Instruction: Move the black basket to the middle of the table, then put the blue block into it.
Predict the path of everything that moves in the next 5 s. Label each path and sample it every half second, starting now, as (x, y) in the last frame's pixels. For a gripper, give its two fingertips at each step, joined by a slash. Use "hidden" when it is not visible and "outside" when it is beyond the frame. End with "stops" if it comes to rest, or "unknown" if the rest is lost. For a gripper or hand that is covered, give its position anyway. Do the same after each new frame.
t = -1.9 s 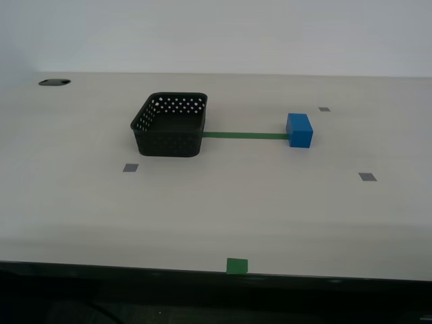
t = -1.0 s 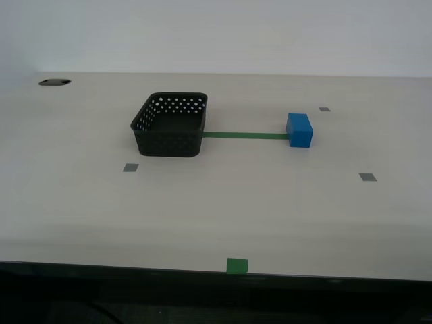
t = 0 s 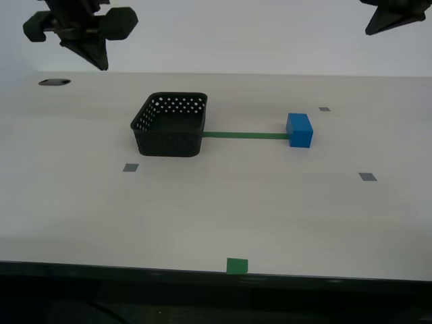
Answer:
black perforated basket: (170, 125) (170, 125) (170, 125) (170, 125) (171, 125) (180, 126) (191, 131) (220, 120) (234, 120) (235, 124) (234, 126)
left gripper: (102, 70)/(107, 70) (103, 87)/(122, 87) (105, 87)/(111, 88) (110, 86)/(117, 87) (140, 112)/(149, 113) (150, 114)/(155, 114) (164, 119)/(169, 119) (191, 108)/(196, 108) (205, 107)/(210, 107) (209, 89)/(219, 89) (196, 65)/(208, 66)
right gripper: (366, 32)/(369, 35) (356, 60)/(359, 62) (344, 61)/(348, 63) (327, 92)/(348, 97) (313, 86)/(346, 94) (312, 83)/(341, 90) (311, 82)/(340, 89) (312, 83)/(340, 89) (313, 84)/(340, 88) (312, 84)/(339, 88) (306, 91)/(334, 95)

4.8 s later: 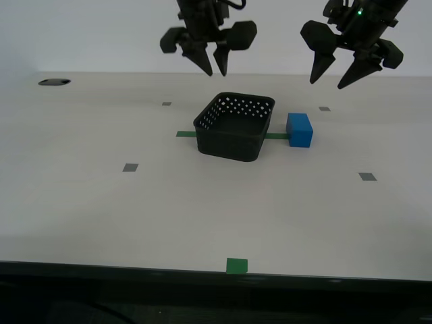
blue block: (300, 130) (299, 130) (299, 130) (299, 130) (299, 105) (275, 63) (240, 67) (238, 93) (236, 119) (236, 130) (236, 130)
left gripper: (211, 76)/(224, 76) (178, 52)/(188, 53) (145, 29)/(152, 30) (125, 15)/(130, 16) stops
right gripper: (311, 84)/(339, 88) (300, 101)/(328, 104) (289, 119)/(318, 120) (285, 130)/(311, 129) (288, 106)/(311, 104) (263, 64)/(288, 64) (229, 59)/(252, 60) (231, 58)/(247, 60) (233, 58)/(242, 60) stops

